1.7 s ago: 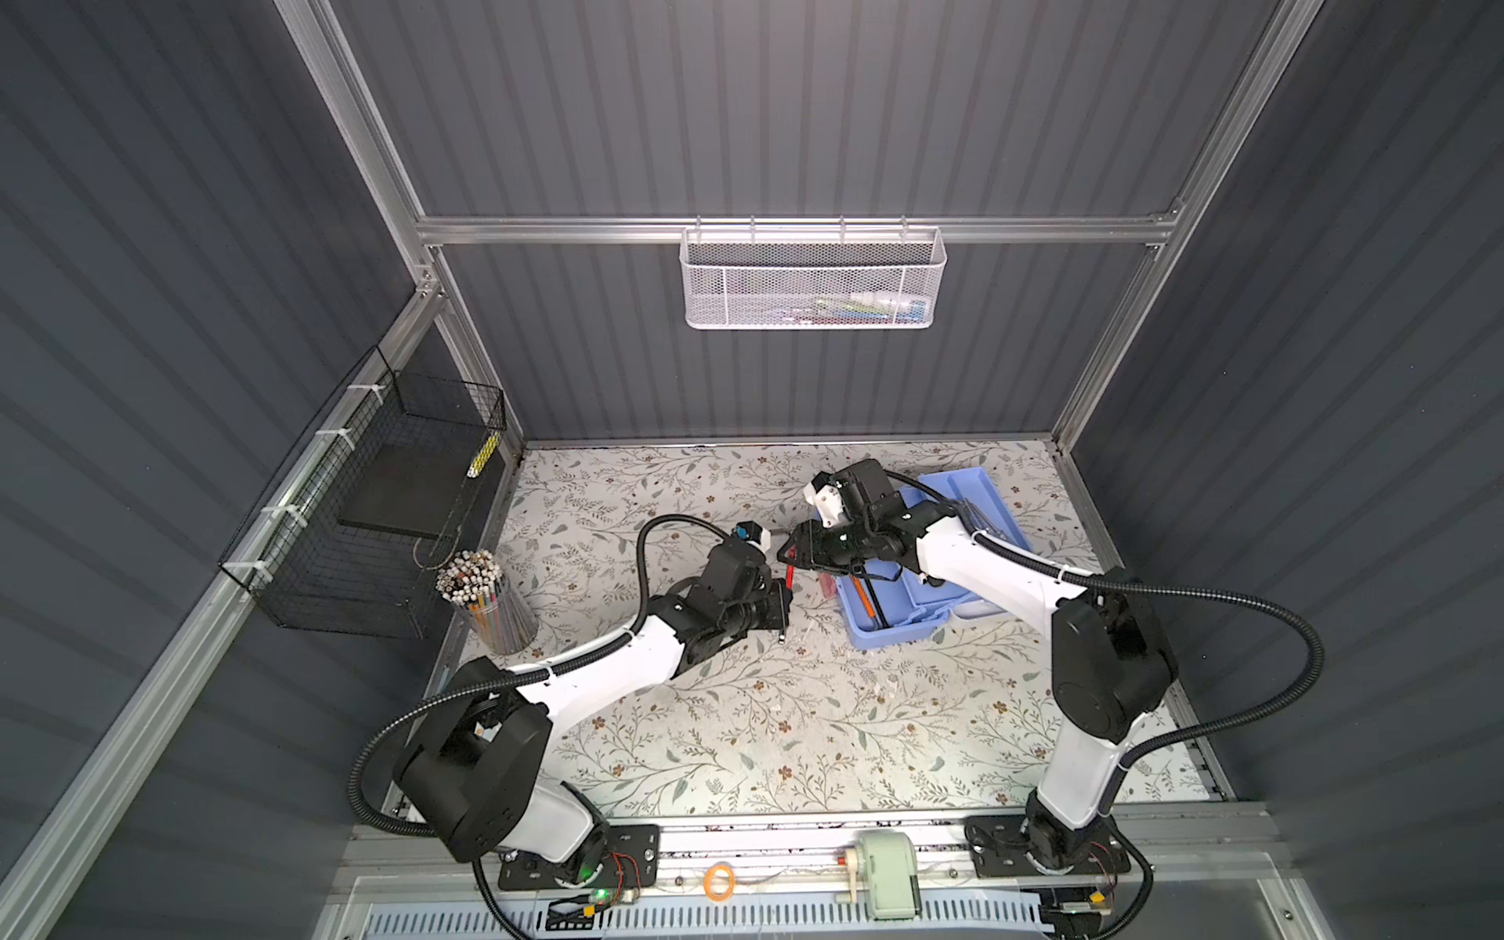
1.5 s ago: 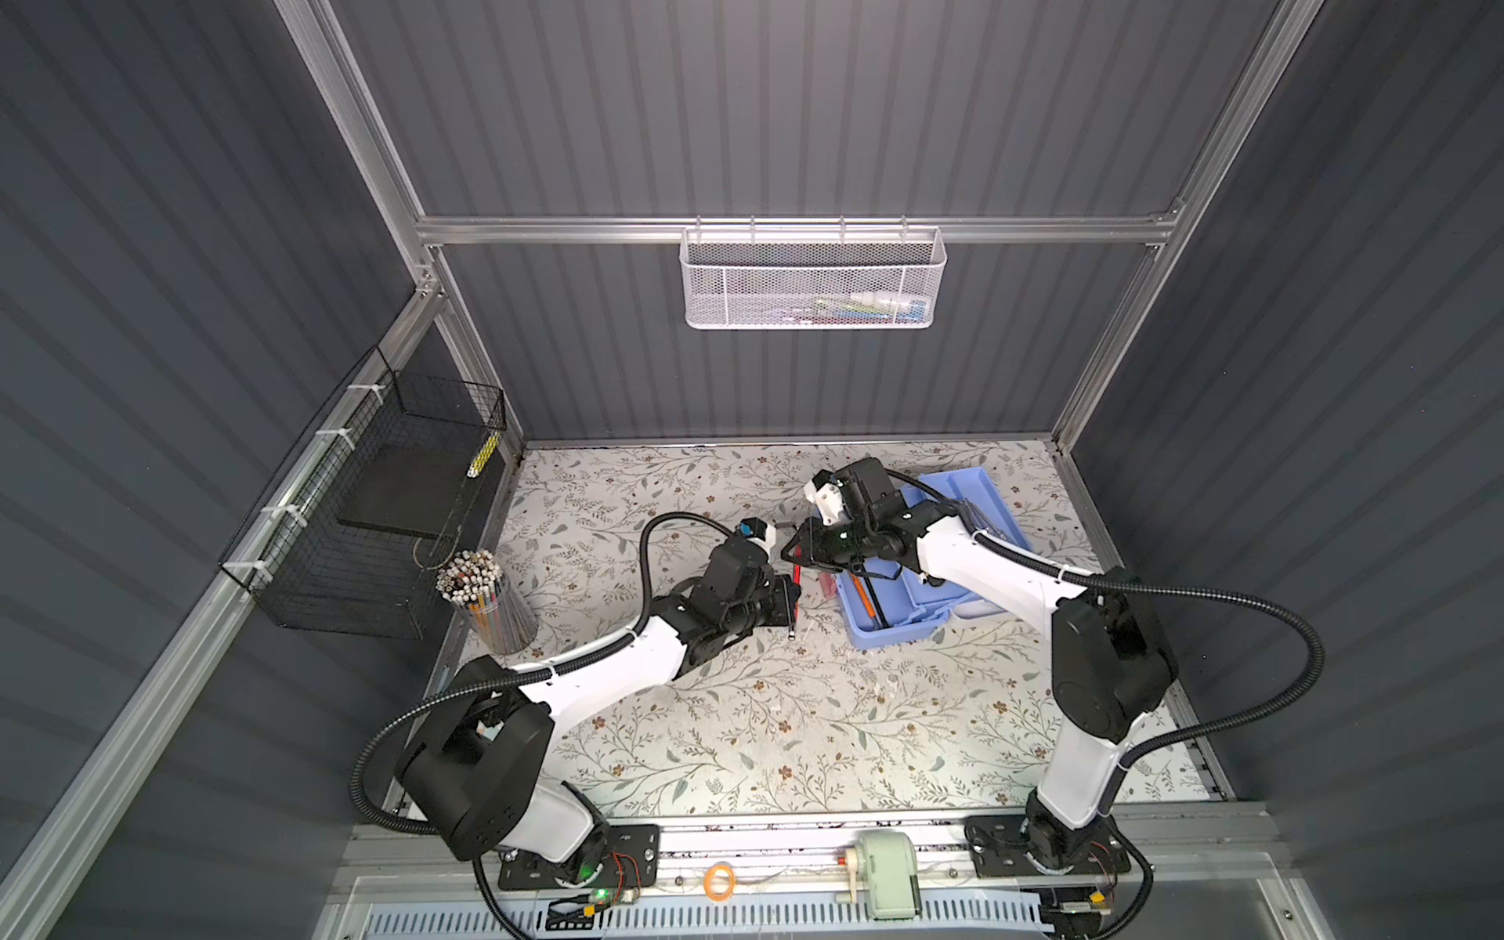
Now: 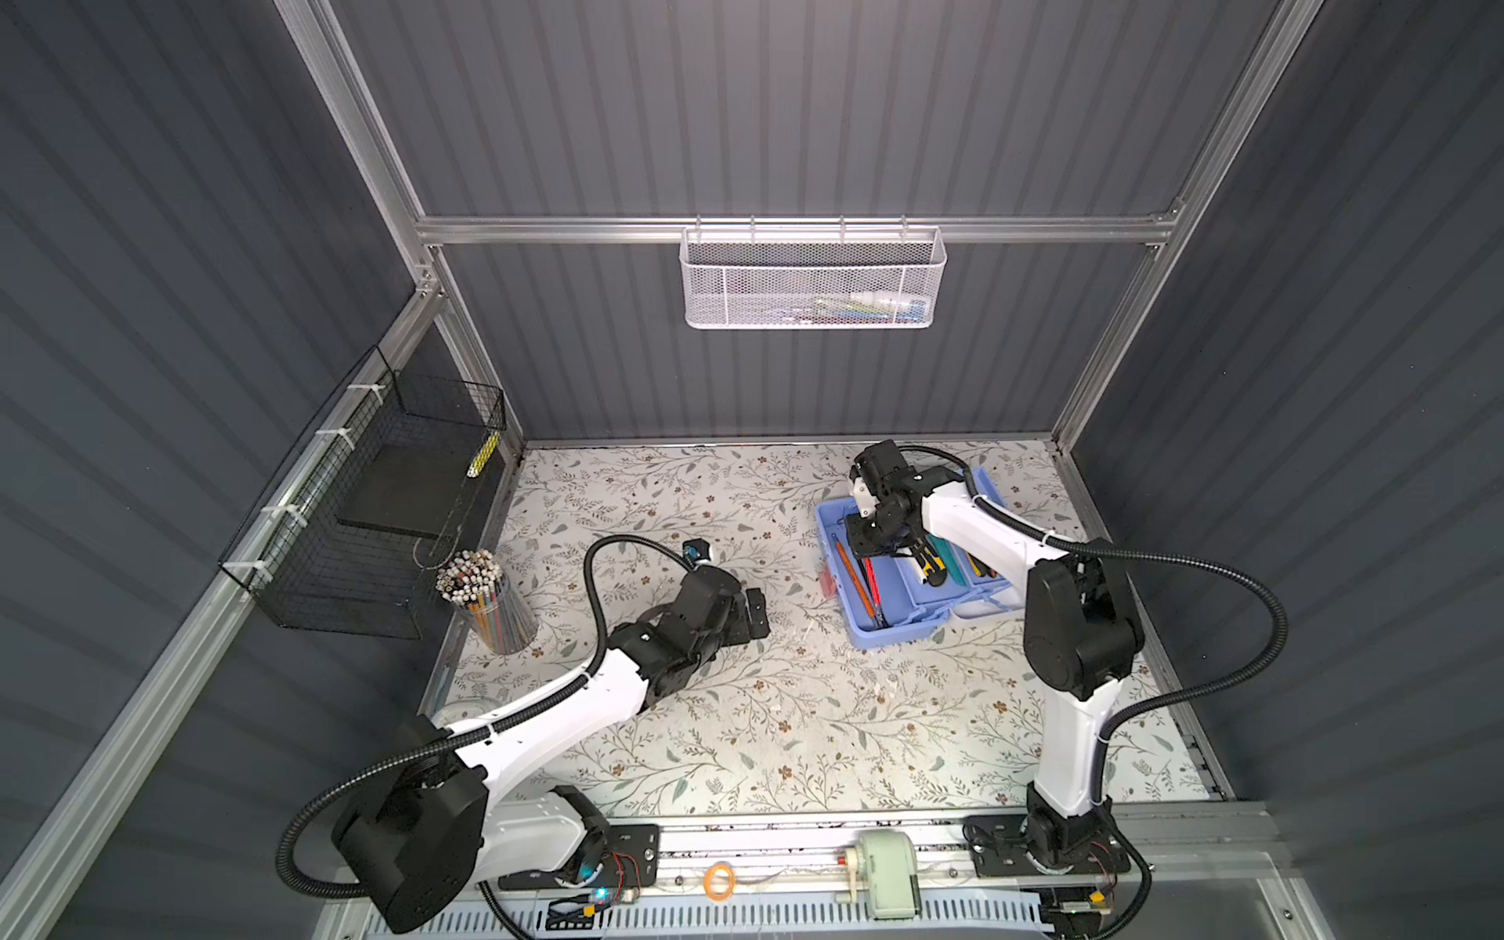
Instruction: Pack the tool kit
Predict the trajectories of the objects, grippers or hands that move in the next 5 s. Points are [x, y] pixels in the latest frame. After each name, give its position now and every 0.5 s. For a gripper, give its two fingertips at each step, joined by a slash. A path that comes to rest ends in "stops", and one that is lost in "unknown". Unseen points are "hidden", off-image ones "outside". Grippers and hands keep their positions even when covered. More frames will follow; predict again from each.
blue toolbox with white lid: [928, 557] [928, 557] [928, 557] [928, 557] [928, 557] [925, 557] [912, 557] [892, 557] stops
slim red tool: [867, 576] [861, 577] [855, 578] [853, 578] [853, 578] [852, 578] [841, 577] [821, 576] stops
robot's left gripper: [707, 608]/[763, 599] [708, 611]/[763, 603] [714, 612]/[770, 604] [751, 614]/[801, 609] [773, 605]/[819, 601] [809, 602]/[843, 601] [818, 601]/[852, 599] [806, 604]/[841, 604] [801, 604]/[823, 605] stops
robot's right gripper: [855, 548]/[859, 548] [847, 557]/[858, 555] [846, 541]/[874, 537] [944, 521]/[1000, 523] [992, 513]/[1045, 525] [976, 525]/[1021, 538] [959, 527]/[995, 538] [943, 531]/[978, 541] [941, 533]/[975, 543] [944, 530]/[974, 540] [933, 526]/[962, 535]

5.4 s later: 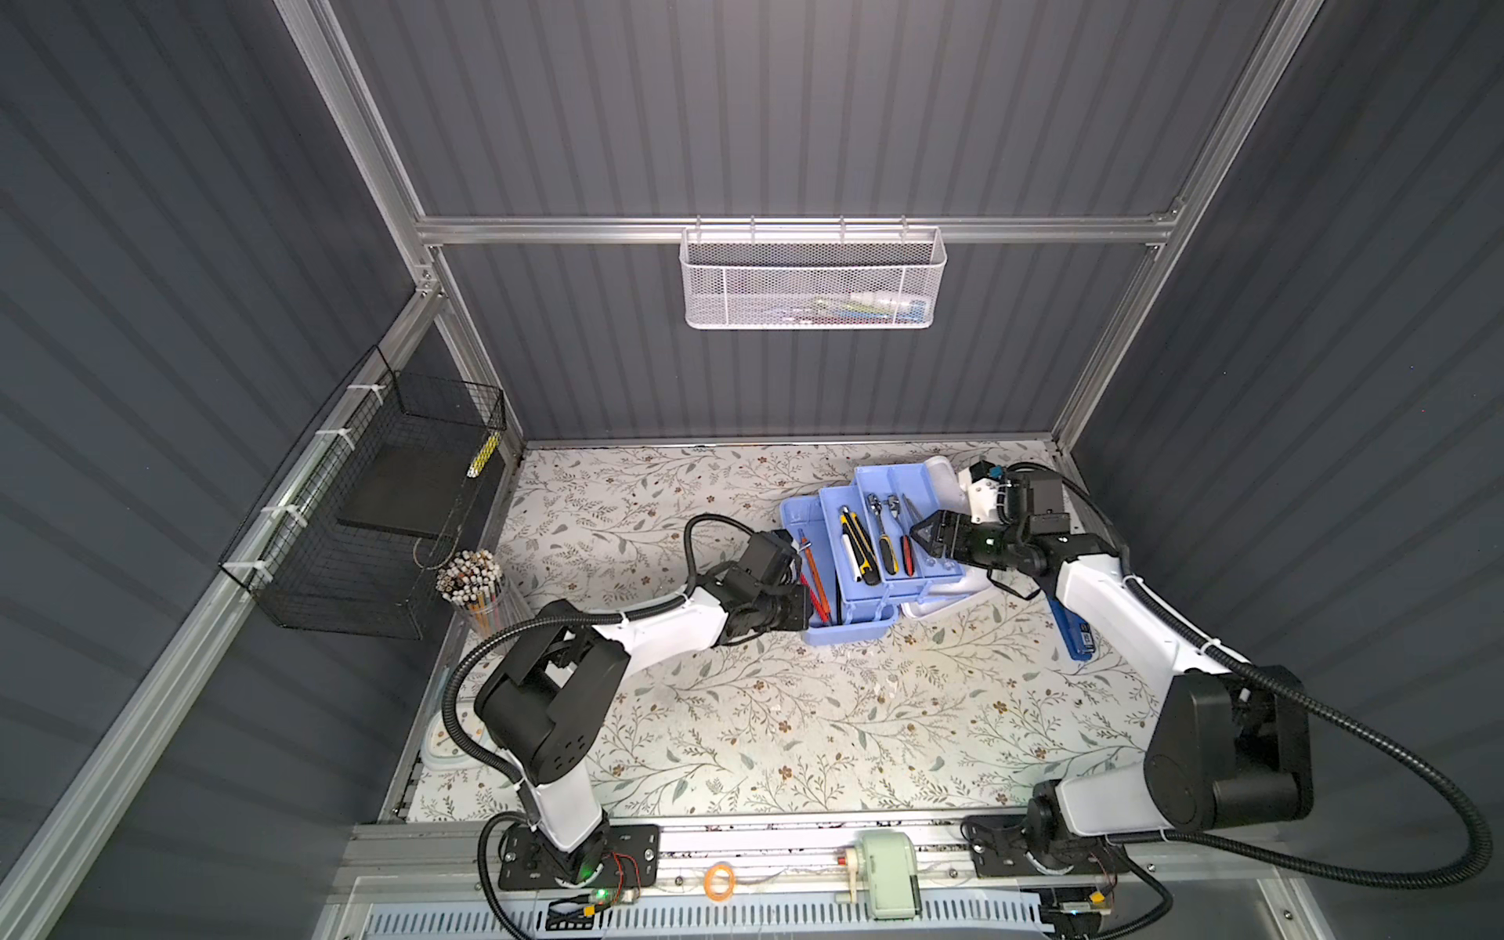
blue toolbox with white lid: [881, 552] [875, 550] [874, 550] [876, 550] [879, 549] [884, 548] [885, 548] [886, 548] [867, 553] [849, 559] [841, 562]
robot's left gripper: [803, 609]/[814, 610] [801, 607]/[818, 607] [801, 578]/[827, 579] [817, 576]/[839, 576] [819, 576]/[836, 576] [820, 576]/[837, 576] [820, 576]/[837, 576] [819, 577]/[836, 577] [798, 581]/[830, 581] [764, 584]/[801, 585] [746, 590]/[782, 590]
robot's right gripper: [910, 532]/[941, 540] [893, 538]/[931, 544] [884, 539]/[925, 542] [881, 538]/[923, 542] [878, 537]/[926, 540] [882, 508]/[938, 509] [946, 521]/[999, 532] [924, 524]/[968, 538] [887, 531]/[930, 542] stops

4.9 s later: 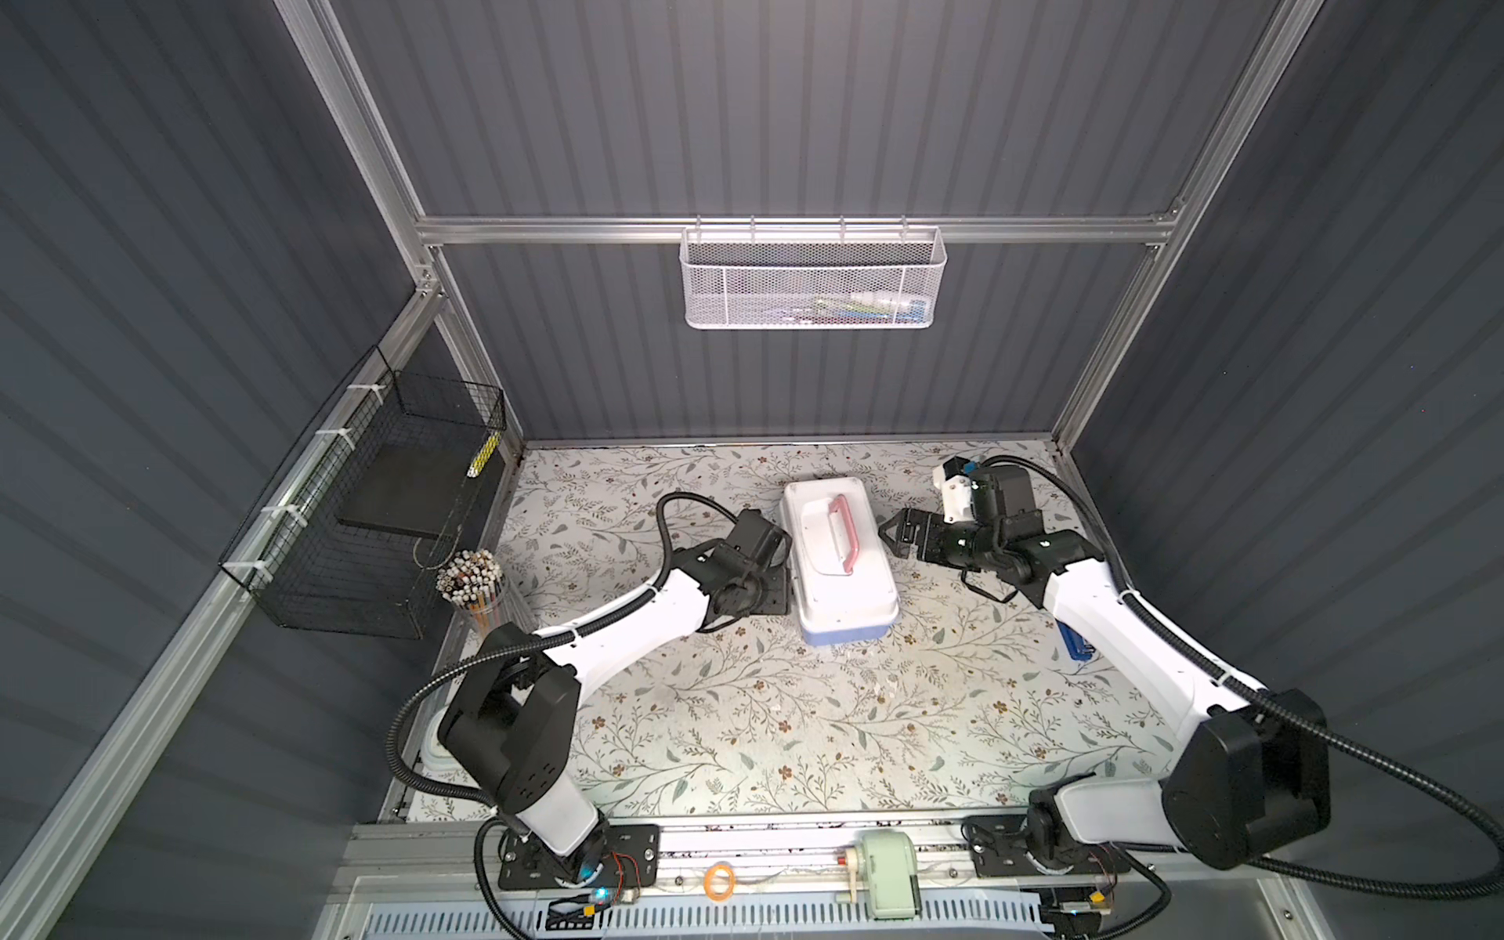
robot's left gripper: [749, 591]/[785, 591] [753, 591]/[787, 592] [773, 585]/[803, 588] [788, 593]/[819, 598] [760, 600]/[792, 606] [750, 598]/[783, 605] [752, 600]/[784, 607] [758, 599]/[789, 606] [773, 586]/[804, 593] [780, 588]/[811, 595] [794, 595]/[823, 604]
robot's right gripper: [881, 531]/[927, 540] [866, 535]/[907, 546] [850, 529]/[884, 539] [833, 528]/[865, 538] [805, 537]/[836, 544] [798, 539]/[831, 547] [808, 561]/[841, 562] [824, 569]/[858, 566] [858, 558]/[902, 559] [861, 544]/[912, 543] [849, 549]/[897, 543]

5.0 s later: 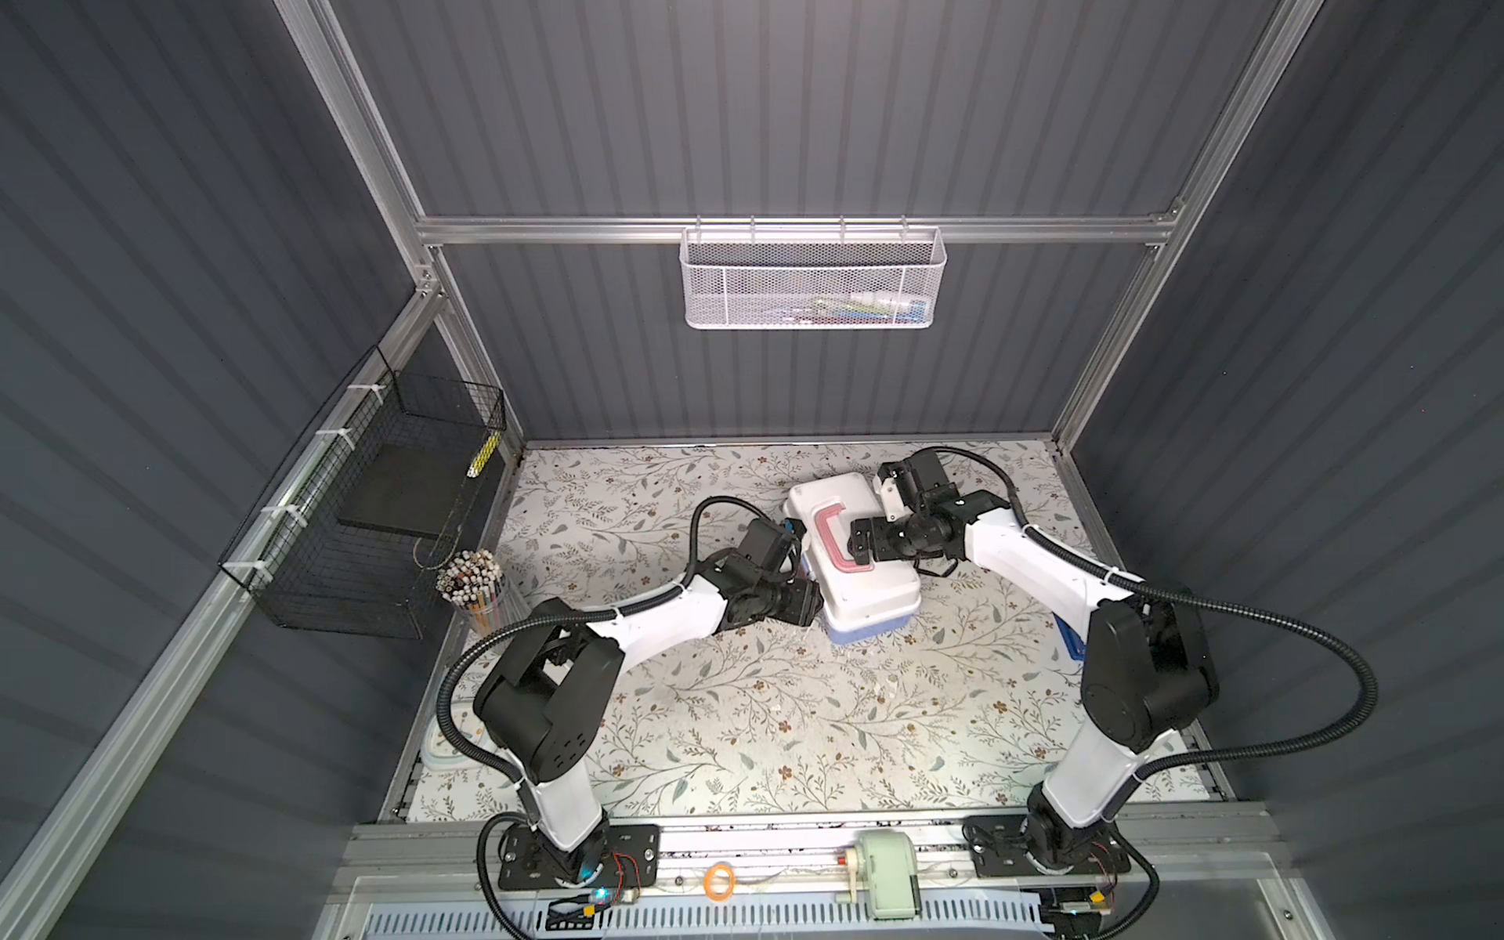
robot's left gripper: [793, 594]/[822, 603] [813, 599]/[841, 608] [833, 621]/[862, 633] [810, 620]/[842, 636] [798, 611]/[830, 633] [799, 606]/[832, 633] [789, 596]/[831, 625] stops
robot's right gripper: [849, 548]/[898, 543] [862, 554]/[901, 542] [878, 571]/[917, 557] stops

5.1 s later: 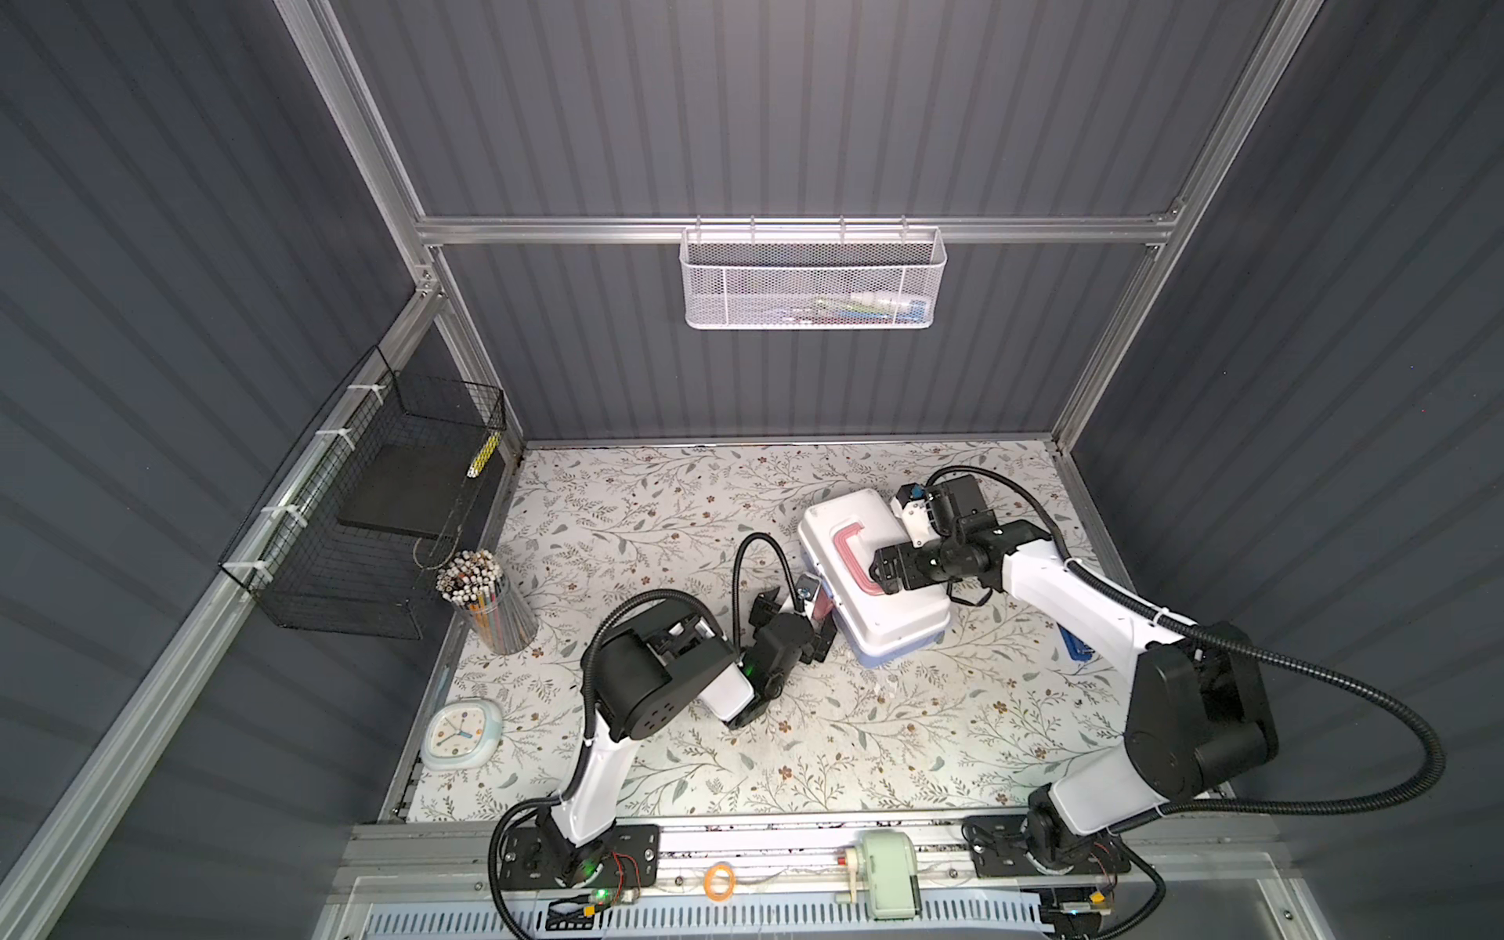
robot's left gripper: [782, 590]/[829, 612] [781, 588]/[829, 609] [770, 578]/[821, 597] stops
robot's right gripper: [872, 576]/[919, 564] [872, 576]/[919, 564] [874, 576]/[920, 565] [890, 579]/[937, 566] [895, 556]/[924, 548] [849, 554]/[855, 552] [824, 569]/[826, 568] stops

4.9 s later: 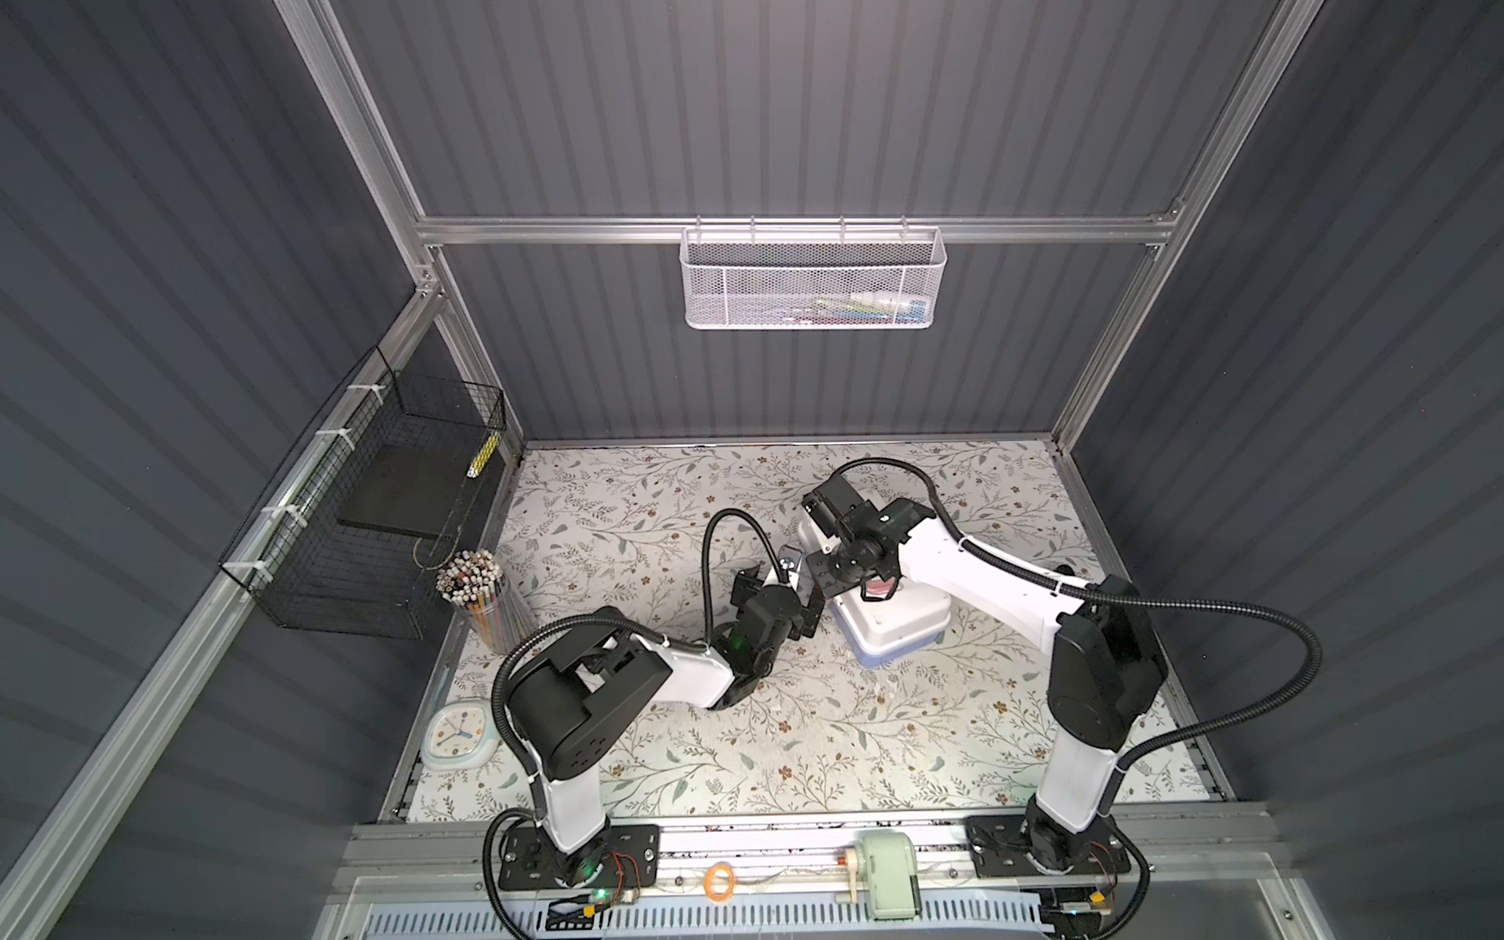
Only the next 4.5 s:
robot's left gripper: [764, 568]/[815, 587] [763, 570]/[814, 589] [766, 568]/[817, 587] [769, 567]/[820, 586] [772, 572]/[821, 592] [788, 576]/[821, 600] [809, 592]/[829, 616] [812, 592]/[829, 612] stops
robot's right gripper: [829, 575]/[830, 575] [827, 574]/[828, 573] [828, 581]/[829, 581] [828, 582]/[830, 581] [831, 567]/[837, 564] [854, 571]/[870, 568] stops

